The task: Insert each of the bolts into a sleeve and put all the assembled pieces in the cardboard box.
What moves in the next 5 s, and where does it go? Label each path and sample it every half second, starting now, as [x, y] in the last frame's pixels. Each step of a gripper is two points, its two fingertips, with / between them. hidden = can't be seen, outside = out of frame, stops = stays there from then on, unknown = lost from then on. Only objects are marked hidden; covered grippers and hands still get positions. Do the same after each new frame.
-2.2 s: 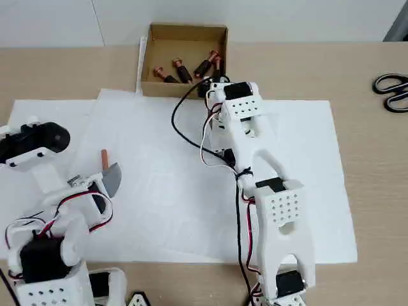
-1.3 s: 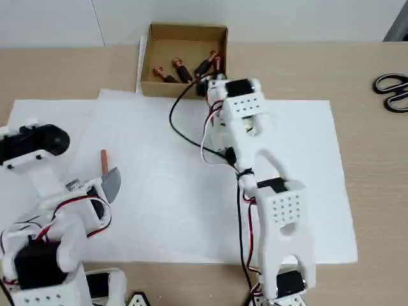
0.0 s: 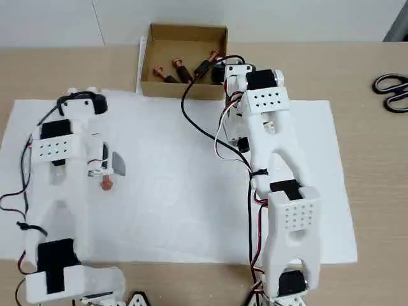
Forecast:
copper bolt: [105, 170] [105, 170] [105, 170] [105, 169] [113, 158] [113, 144] [126, 148] [138, 153] stops
left gripper: [91, 172]/[124, 174] [93, 172]/[108, 172] [94, 172]/[111, 171] [99, 175]/[110, 175] [106, 164]/[116, 166] [103, 147]/[110, 154] [116, 146]/[119, 156] [129, 147]/[130, 158] [111, 134]/[117, 141] [93, 130]/[110, 128] [118, 158]/[137, 150]
right gripper: [238, 136]/[262, 131] [233, 138]/[253, 132] [233, 138]/[247, 134] [233, 138]/[245, 135] [240, 136]/[252, 133] [263, 128]/[275, 127] [284, 113]/[296, 115] [289, 101]/[302, 103] [286, 101]/[298, 103] [277, 103]/[290, 104] [273, 107]/[286, 107]

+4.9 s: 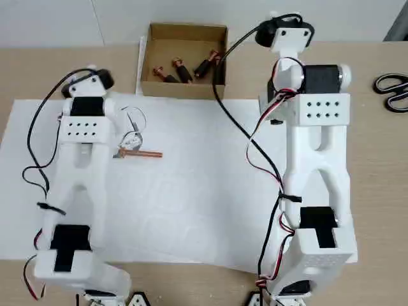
copper bolt: [140, 153] [141, 149] [141, 149] [140, 151] [136, 151] [143, 139] [153, 124] [154, 131] [144, 148] [152, 142] [174, 133]
black sleeve: hidden hidden hidden hidden hidden hidden [301, 87] [297, 130] [276, 161] [252, 167] [234, 171]
left gripper: [116, 157]/[136, 150] [124, 164]/[141, 152] [126, 164]/[141, 152] [126, 160]/[141, 147] [126, 156]/[135, 147] [134, 139]/[143, 133] [145, 119]/[155, 115] [146, 121]/[159, 118] [135, 136]/[149, 133] [143, 130]/[156, 127] [167, 121]/[180, 119]
right gripper: [273, 106]/[286, 107] [272, 107]/[285, 108] [272, 107]/[284, 108] [272, 107]/[284, 108] [272, 107]/[284, 108] [279, 100]/[295, 100] [289, 91]/[307, 91] [287, 133]/[306, 131] [269, 165]/[286, 160] [246, 170]/[261, 164] [226, 173]/[241, 167]

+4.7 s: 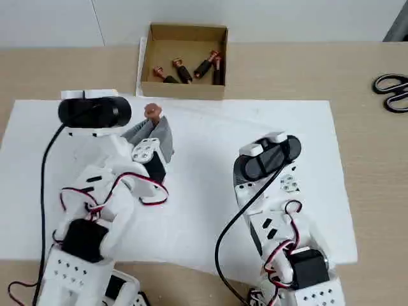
copper bolt: [159, 132] [184, 133] [197, 144] [203, 151] [202, 153] [202, 160] [202, 170] [204, 176] [208, 179] [214, 162] [217, 119]
black sleeve: [244, 168] [227, 173] [219, 177] [216, 179] [214, 181] [213, 183] [211, 185] [212, 185] [213, 184] [214, 183] hidden
left gripper: [150, 120]/[163, 117] [177, 122]/[191, 120] [192, 132]/[205, 132] [198, 139]/[211, 139] [197, 142]/[211, 142] [197, 149]/[211, 149] [196, 161]/[210, 161] [190, 159]/[215, 163] [163, 159]/[198, 162] [125, 166]/[159, 165] [108, 172]/[142, 171]
right gripper: [237, 170]/[252, 164] [219, 175]/[234, 168] [212, 180]/[226, 172] [209, 182]/[223, 175] [207, 184]/[221, 176] [206, 186]/[220, 178] [205, 188]/[219, 180] [205, 187]/[219, 180] [206, 185]/[220, 178] [209, 165]/[223, 159] [212, 122]/[226, 117]

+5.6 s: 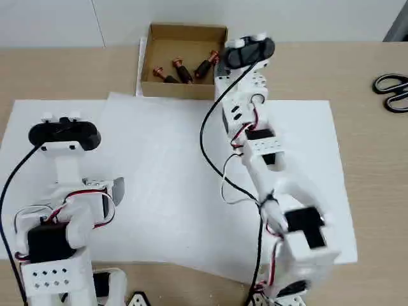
assembled bolt and sleeve: [206, 64] [206, 64] [205, 65] [198, 62] [193, 59] stops
assembled bolt and sleeve: [217, 71] hidden hidden [204, 69] stops
left gripper: [87, 179]/[122, 178] [87, 179]/[122, 178] [87, 180]/[122, 178] [87, 180]/[122, 178] [87, 180]/[122, 178] [82, 171]/[119, 170] [80, 162]/[106, 160] [89, 164]/[107, 162] [100, 169]/[113, 168] [110, 173]/[119, 173] [110, 173]/[119, 173]
right gripper: [217, 69]/[229, 65] [213, 71]/[225, 68] [210, 75]/[222, 71] [210, 71]/[226, 66] [216, 50]/[239, 45] [249, 87]/[274, 81] [265, 132]/[287, 126] [262, 151]/[285, 146] [257, 165]/[281, 160] [251, 178]/[276, 174] [251, 178]/[276, 174]

